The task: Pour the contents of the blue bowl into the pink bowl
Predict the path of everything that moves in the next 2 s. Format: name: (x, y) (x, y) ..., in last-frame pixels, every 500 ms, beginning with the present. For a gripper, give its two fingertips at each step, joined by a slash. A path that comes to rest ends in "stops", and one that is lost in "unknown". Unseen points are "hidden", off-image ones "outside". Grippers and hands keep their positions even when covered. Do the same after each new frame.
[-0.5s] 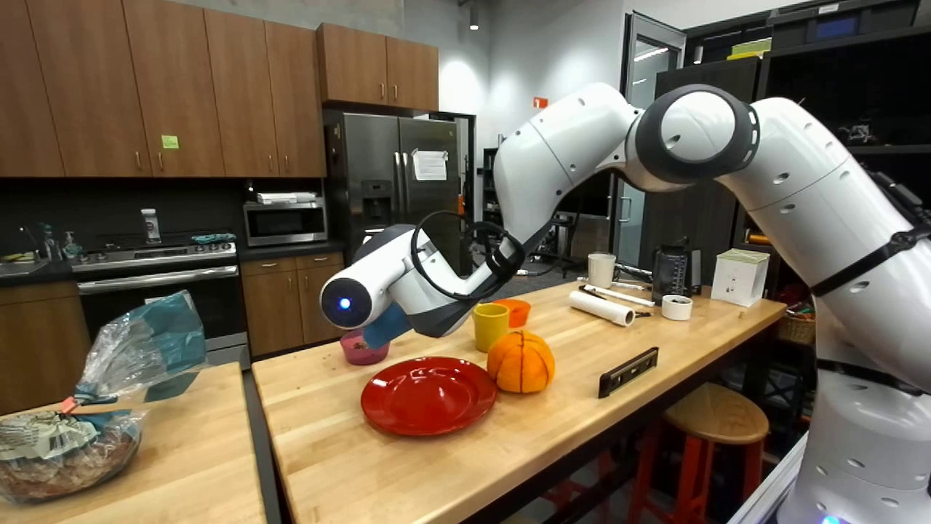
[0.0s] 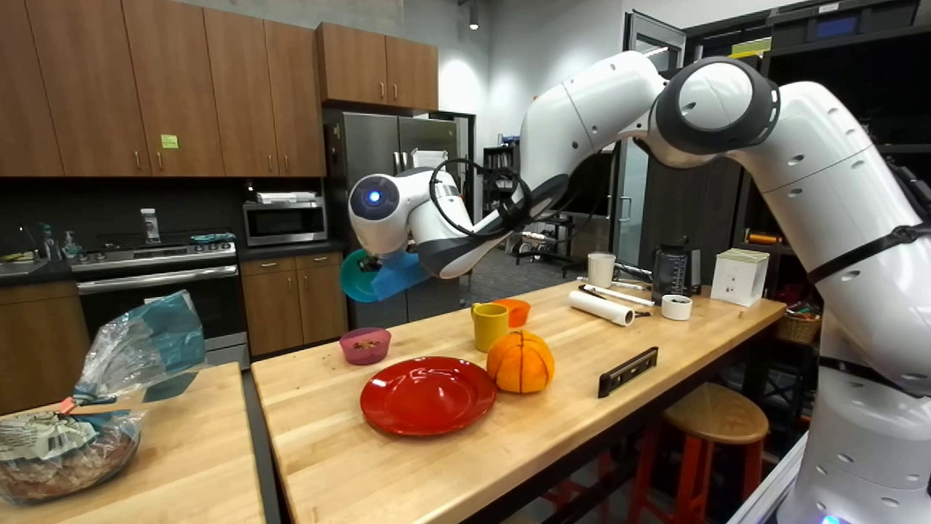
teal blue bowl: (362, 275) (383, 289) (394, 300) (405, 311) (413, 319)
gripper: (392, 264)/(390, 265) (409, 278)/(406, 278) (421, 282)/(418, 282) (434, 298)/(432, 298) (439, 312)/(437, 313)

